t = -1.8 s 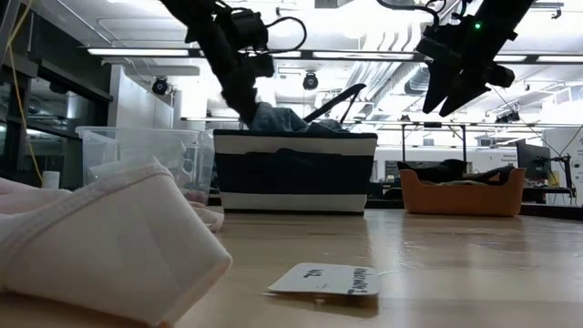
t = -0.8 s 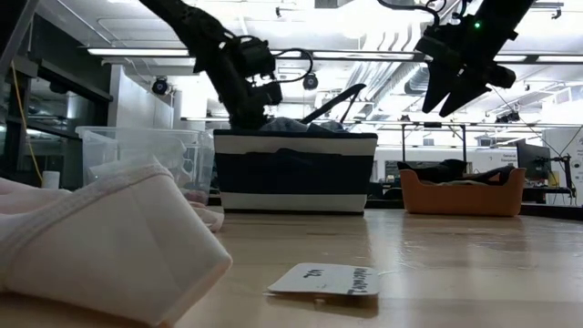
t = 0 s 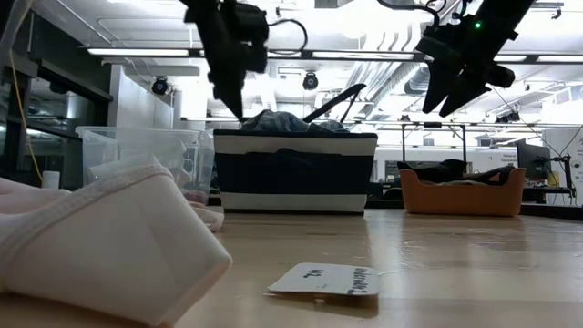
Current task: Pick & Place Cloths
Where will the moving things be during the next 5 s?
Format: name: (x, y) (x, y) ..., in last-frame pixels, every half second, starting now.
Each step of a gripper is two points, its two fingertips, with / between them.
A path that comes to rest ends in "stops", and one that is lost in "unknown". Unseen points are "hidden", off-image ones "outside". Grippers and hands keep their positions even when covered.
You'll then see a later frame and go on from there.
pink garment: (105, 208) (105, 208) (105, 208) (105, 208) (105, 208) (105, 208) (105, 208) (107, 207) (114, 197) (159, 115) (189, 47)
pale pink underwear with tag: (98, 242) (98, 242) (98, 242) (98, 242) (98, 242) (98, 242) (98, 242) (90, 242) (81, 235) (86, 230) (87, 230)
robot's left gripper: (239, 117)/(239, 116) (201, 65)/(201, 64) (123, 95)/(122, 94) (85, 140)/(83, 139) (106, 159)/(95, 154) (133, 164)/(99, 157) (120, 199)/(80, 194) (114, 218)/(90, 217) (111, 192)/(110, 192) (144, 79)/(144, 79) (174, 18)/(174, 18)

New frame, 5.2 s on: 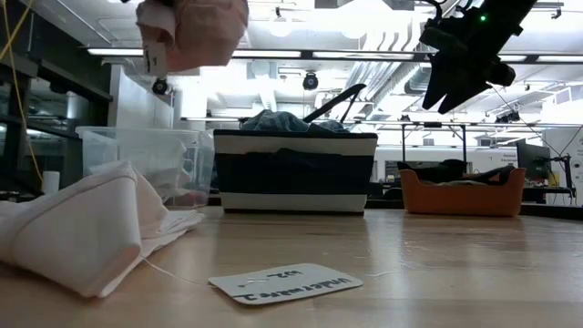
pink garment: (193, 31) (155, 66) (149, 102) (151, 138) (159, 157) (160, 159) (160, 159) (164, 160) (167, 161) stops
robot's left gripper: (172, 4)/(172, 4) (141, 40)/(141, 40) (143, 81)/(143, 81) (151, 124)/(151, 124) (158, 144)/(158, 144) (158, 149)/(159, 149) (157, 136)/(162, 135) (156, 109)/(161, 108) (167, 64)/(170, 58) (162, 50)/(156, 38) (137, 93)/(122, 80)
robot's right gripper: (426, 109)/(440, 113) (426, 108)/(440, 113) (426, 108)/(440, 113) (428, 124)/(442, 128) (417, 118)/(430, 122) (416, 117)/(430, 122) (415, 117)/(429, 122) (402, 106)/(414, 113) (396, 101)/(408, 109) stops

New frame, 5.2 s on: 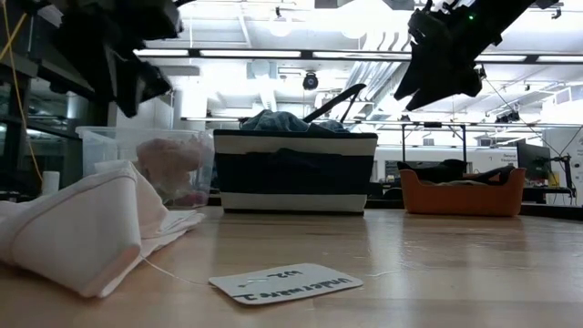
pale pink underwear with tag: (87, 230) (87, 231) (87, 231) (87, 232) (128, 184) (169, 137) (162, 118) (155, 99) (148, 80) (152, 110) (157, 139)
robot's left gripper: (129, 112)/(110, 98) (115, 160)/(35, 149) (111, 210)/(22, 210) (84, 226)/(26, 225) (89, 186)/(88, 186) (153, 87)/(152, 87) (169, 39)/(169, 39) (156, 47)/(156, 47) (135, 43)/(135, 43) (145, 54)/(145, 54) (149, 116)/(149, 116)
robot's right gripper: (396, 100)/(407, 109) (398, 90)/(407, 101) (402, 73)/(408, 88) stops

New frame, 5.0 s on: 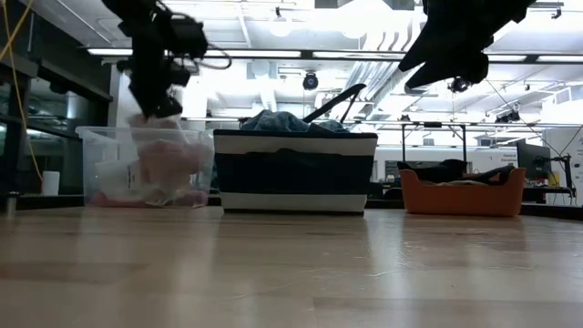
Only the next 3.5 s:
pale pink underwear with tag: (157, 139) (153, 162) (153, 167) stops
robot's left gripper: (149, 116)/(149, 116) (143, 151)/(144, 151) (151, 154)/(160, 155) (157, 122)/(170, 120) (177, 82)/(181, 69) (170, 64)/(150, 42) (131, 35)/(102, 14) (129, 68)/(99, 53)
robot's right gripper: (400, 71)/(408, 86) (400, 71)/(407, 86) (399, 71)/(406, 85) (399, 71)/(406, 85) (396, 41)/(400, 60) (418, 17)/(409, 46) (425, 40)/(413, 65) (413, 54)/(406, 76)

